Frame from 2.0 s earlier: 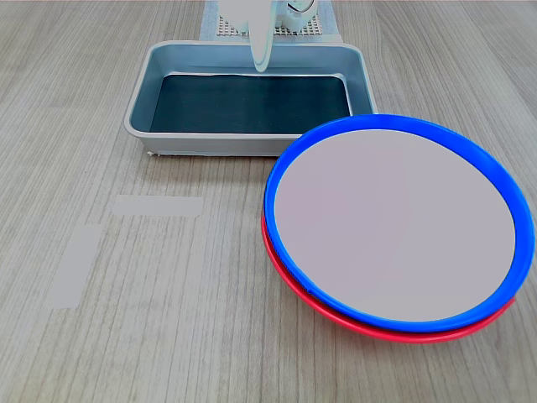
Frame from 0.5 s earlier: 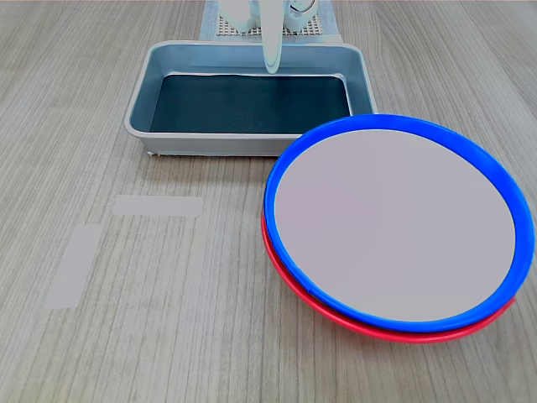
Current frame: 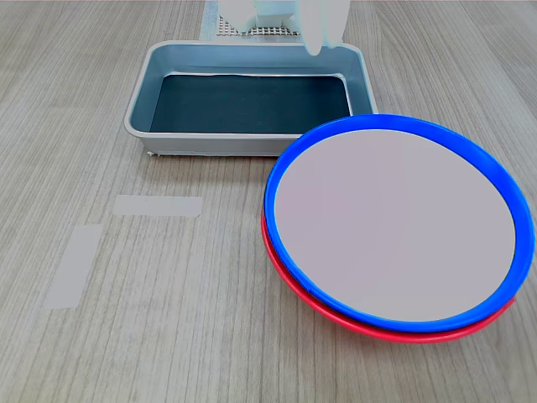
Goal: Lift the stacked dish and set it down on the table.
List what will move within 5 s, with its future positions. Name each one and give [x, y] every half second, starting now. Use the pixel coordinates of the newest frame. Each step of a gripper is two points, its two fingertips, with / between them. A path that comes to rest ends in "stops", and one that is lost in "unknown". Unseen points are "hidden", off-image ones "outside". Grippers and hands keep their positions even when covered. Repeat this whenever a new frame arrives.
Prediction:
blue-rimmed white bowl: [399, 224] [399, 224] [399, 224] [414, 215] [422, 193] [418, 206] [415, 216] [415, 218] [417, 225] [411, 223] [409, 204]
white robot gripper: [314, 55]/[334, 45] [330, 125]/[365, 139] [337, 125]/[345, 129] [371, 95]/[378, 97] [396, 57]/[407, 55] [376, 60]/[396, 60] [358, 74]/[387, 78] [351, 123]/[389, 139] [361, 139]/[400, 159] [357, 154]/[394, 173] [355, 134]/[376, 147]

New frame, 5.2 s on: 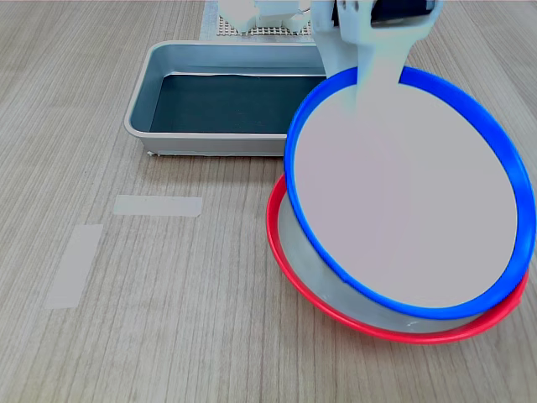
blue-rimmed white bowl: [408, 196] [411, 71] [96, 123] [90, 222] [116, 231] [126, 235] [126, 232] stops
white robot gripper: [354, 126]/[369, 137] outside [141, 46]/[131, 55] [131, 153]/[120, 164] [152, 168]/[143, 179] [164, 176]/[156, 187] [172, 161]/[165, 174] outside outside [269, 59]/[268, 51] [264, 71]/[263, 65]

